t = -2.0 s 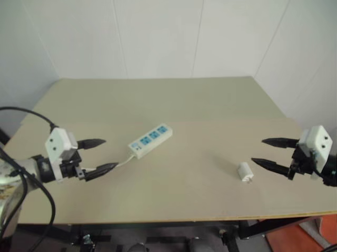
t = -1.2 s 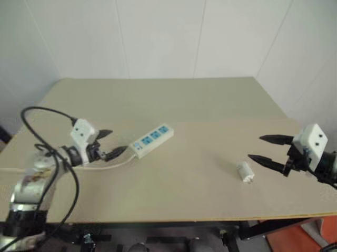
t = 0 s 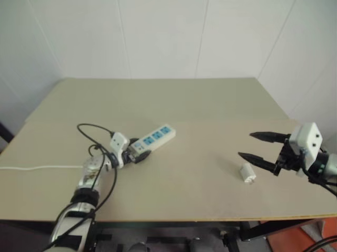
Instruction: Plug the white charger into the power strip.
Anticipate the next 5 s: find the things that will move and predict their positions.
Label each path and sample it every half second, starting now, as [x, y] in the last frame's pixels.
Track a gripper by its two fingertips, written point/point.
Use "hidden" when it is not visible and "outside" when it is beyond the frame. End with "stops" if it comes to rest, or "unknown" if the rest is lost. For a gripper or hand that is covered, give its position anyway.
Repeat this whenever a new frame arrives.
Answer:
white power strip with blue sockets: [154, 141] [154, 143] [160, 146] [181, 166] [183, 172] stops
white charger: [247, 173] [247, 174] [250, 175] [250, 175] [252, 175] [252, 175] [252, 175] [250, 175] [250, 175] [246, 176] [236, 145]
left gripper: [141, 139]/[152, 151] [140, 143]/[152, 153] [145, 146]/[155, 156] [162, 158]/[168, 176] [165, 161]/[168, 181] stops
right gripper: [249, 134]/[237, 153] [249, 133]/[237, 152] [250, 131]/[237, 150] [262, 116]/[245, 127] [250, 134]/[246, 138] [249, 157]/[247, 164] [245, 162]/[238, 170] [244, 163]/[233, 172] [245, 166]/[233, 177] [242, 169]/[236, 177] [227, 140]/[222, 144]

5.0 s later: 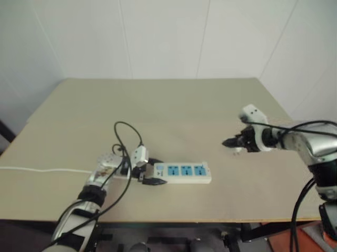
white charger: [236, 145] [198, 142] [174, 156] [168, 162] [168, 161] [169, 162] [169, 163] [168, 162] [169, 162] [169, 161] [170, 164]
right gripper: [227, 140]/[222, 144] [194, 134]/[189, 141] [170, 149]/[166, 157] [164, 154]/[160, 163] [164, 153]/[160, 163] [165, 154]/[162, 163] [164, 155]/[161, 164] [164, 154]/[161, 164] [165, 155]/[161, 163] [165, 153]/[161, 161] [165, 157]/[162, 165]

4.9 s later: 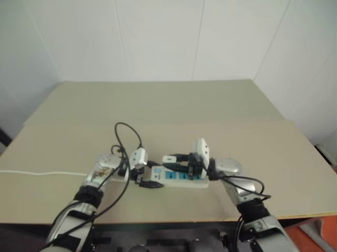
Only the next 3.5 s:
left gripper: [161, 165]/[165, 185] [161, 165]/[165, 186] [161, 166]/[165, 186] [160, 168]/[164, 188] [157, 167]/[160, 188] [147, 161]/[150, 183] [138, 155]/[141, 179] [128, 153]/[132, 176]
right gripper: [165, 156]/[162, 165] [166, 159]/[162, 168] [166, 160]/[163, 170] [167, 161]/[164, 172] [169, 160]/[165, 172] [188, 153]/[184, 169] [207, 147]/[203, 166] [220, 146]/[216, 167]

